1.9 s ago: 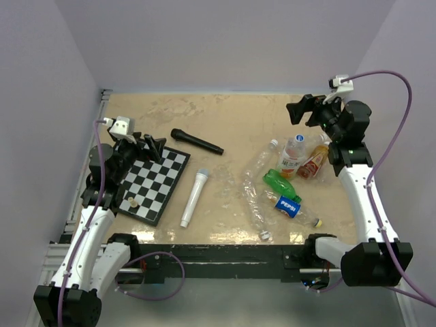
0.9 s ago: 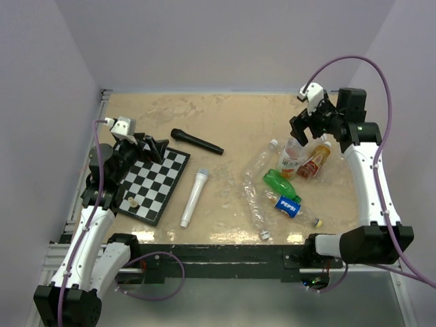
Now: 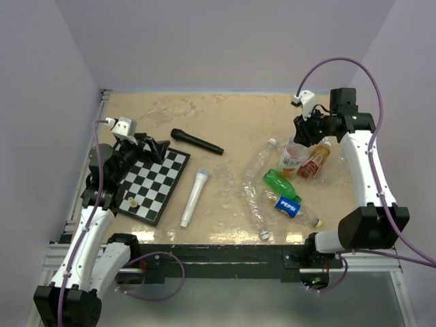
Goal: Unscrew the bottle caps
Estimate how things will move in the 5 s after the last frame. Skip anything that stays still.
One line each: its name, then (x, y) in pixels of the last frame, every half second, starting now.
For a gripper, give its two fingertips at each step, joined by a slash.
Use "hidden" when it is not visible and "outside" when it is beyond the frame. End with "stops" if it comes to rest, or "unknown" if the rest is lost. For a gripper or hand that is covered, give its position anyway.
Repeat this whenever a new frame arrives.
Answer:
clear bottle with white label and blue-white cap: (292, 157) (292, 144) (257, 152) (242, 163) (233, 167) (231, 168) (230, 168) (231, 166) (232, 167) (232, 171) (230, 178)
robot's left gripper: (146, 134)/(169, 141) (152, 134)/(173, 143) (170, 139)/(186, 154) (185, 146)/(197, 164) (190, 149)/(200, 162) (190, 149)/(202, 165) (190, 151)/(202, 168) (194, 154)/(206, 172) (213, 158)/(223, 179) (218, 154)/(225, 178) (216, 163)/(218, 187)
robot's right gripper: (297, 140)/(302, 135) (302, 126)/(307, 119) (271, 137)/(273, 129) (253, 146)/(254, 138) (250, 147)/(251, 140) (248, 147)/(249, 140) (248, 147)/(248, 140) (250, 144)/(251, 138) (250, 143)/(251, 137) (252, 150)/(251, 143) (243, 165)/(241, 157)

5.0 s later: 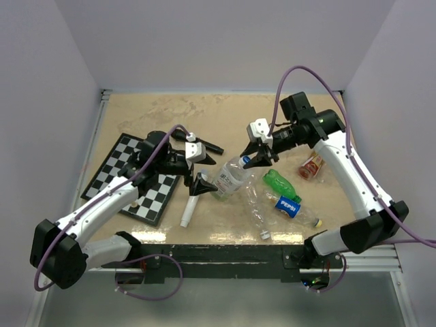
clear bottle with white label and blue-white cap: (230, 178) (223, 188) (219, 194) (217, 199) (217, 202) (211, 200) (210, 199) (206, 182) (205, 167) stops
robot's left gripper: (216, 164)/(218, 188) (213, 171)/(213, 198) (210, 173)/(210, 201) (209, 178)/(208, 206) (215, 185)/(210, 212) (221, 194)/(213, 219) (220, 196)/(213, 216) (211, 175)/(214, 195) (207, 159)/(214, 179) (207, 161)/(215, 179) (205, 162)/(213, 181)
robot's right gripper: (243, 166)/(240, 158) (234, 180)/(229, 172) (231, 187)/(226, 179) (229, 192)/(224, 184) (229, 196)/(223, 188) (226, 193)/(220, 185) (226, 192)/(220, 184) (241, 172)/(238, 143) (243, 157)/(249, 133) (239, 153)/(247, 132) (229, 153)/(234, 137)

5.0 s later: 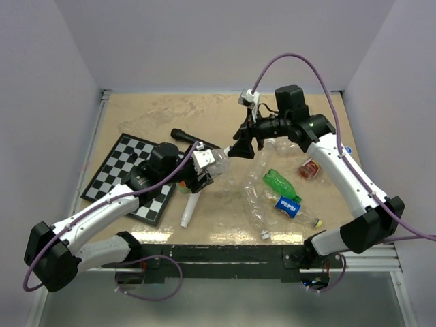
robot's right gripper: (228, 153)/(234, 138) (227, 152)/(228, 147) (229, 158)/(229, 152) (231, 164)/(228, 156) (236, 175)/(229, 150) (244, 168)/(244, 140) (237, 166)/(240, 143) (224, 164)/(227, 147) (227, 160)/(230, 149) (229, 160)/(230, 155) (234, 164)/(230, 156)

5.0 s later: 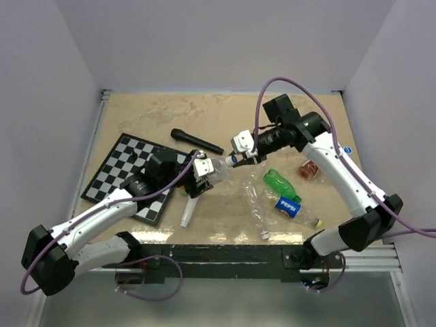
robot's right gripper: (233, 164)/(230, 156) (235, 169)/(230, 158) (244, 173)/(239, 149) (243, 168)/(243, 148) (226, 169)/(228, 156) (227, 159)/(228, 154) (229, 161)/(229, 154) (234, 165)/(230, 158) (235, 166)/(230, 158) (242, 171)/(236, 147) (247, 166)/(247, 143)

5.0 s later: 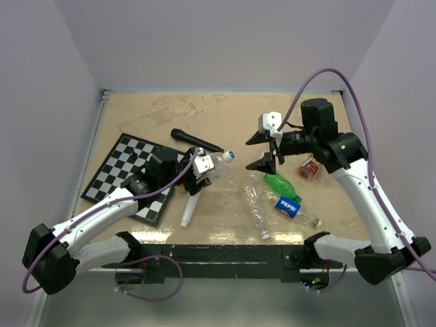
robot's right gripper: (247, 166)/(247, 143) (241, 163)/(244, 145) (235, 153)/(239, 139) (227, 157)/(231, 146) (226, 157)/(229, 149) (226, 156)/(228, 151) (233, 164)/(230, 156) (235, 164)/(231, 156) (235, 165)/(231, 157) (242, 174)/(234, 149) (252, 176)/(248, 149)

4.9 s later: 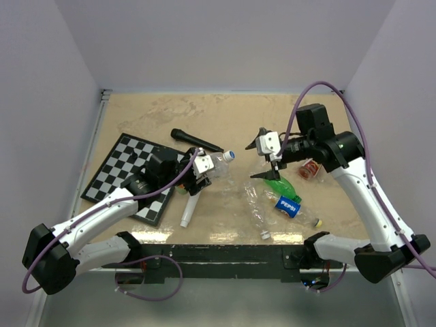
robot's right gripper: (251, 175)/(246, 149) (248, 173)/(248, 148) (244, 169)/(248, 147) (238, 160)/(244, 145) (228, 160)/(233, 147) (228, 156)/(229, 153) (230, 159)/(230, 154) (237, 164)/(233, 158) (237, 164)/(233, 158) (237, 166)/(234, 159) (237, 169)/(233, 162)

